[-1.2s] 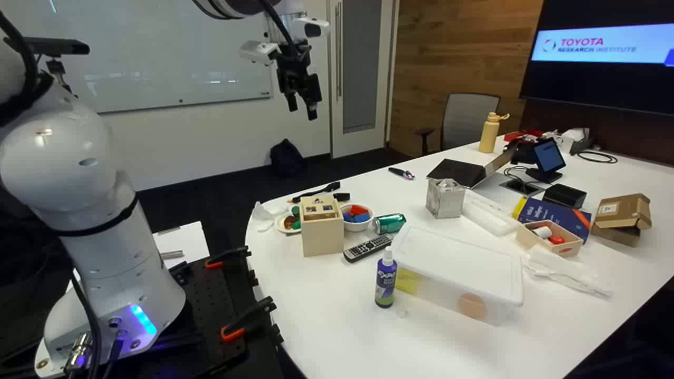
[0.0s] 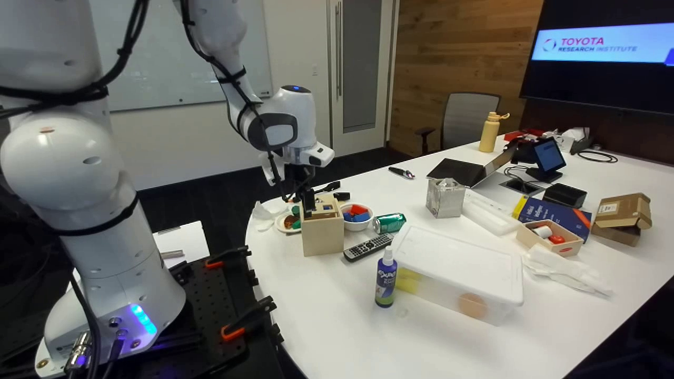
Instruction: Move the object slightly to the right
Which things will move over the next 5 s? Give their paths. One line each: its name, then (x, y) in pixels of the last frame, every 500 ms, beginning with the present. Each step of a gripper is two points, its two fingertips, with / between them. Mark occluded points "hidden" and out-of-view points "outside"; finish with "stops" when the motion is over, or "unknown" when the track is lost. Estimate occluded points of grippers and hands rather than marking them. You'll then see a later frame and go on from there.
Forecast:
wooden shape sorter box: (322, 225) (322, 225) (322, 226) (322, 229) (323, 233) (325, 248) (340, 271) (344, 283) (348, 287) stops
gripper: (309, 216)/(300, 200) (315, 229)/(307, 212) (319, 237)/(314, 226) (317, 236)/(316, 233) (315, 240)/(314, 238) (312, 254)/(312, 251) (326, 280)/(327, 277) (325, 294)/(327, 290) (332, 294)/(333, 290) (331, 298)/(338, 280) (339, 283)/(345, 258)

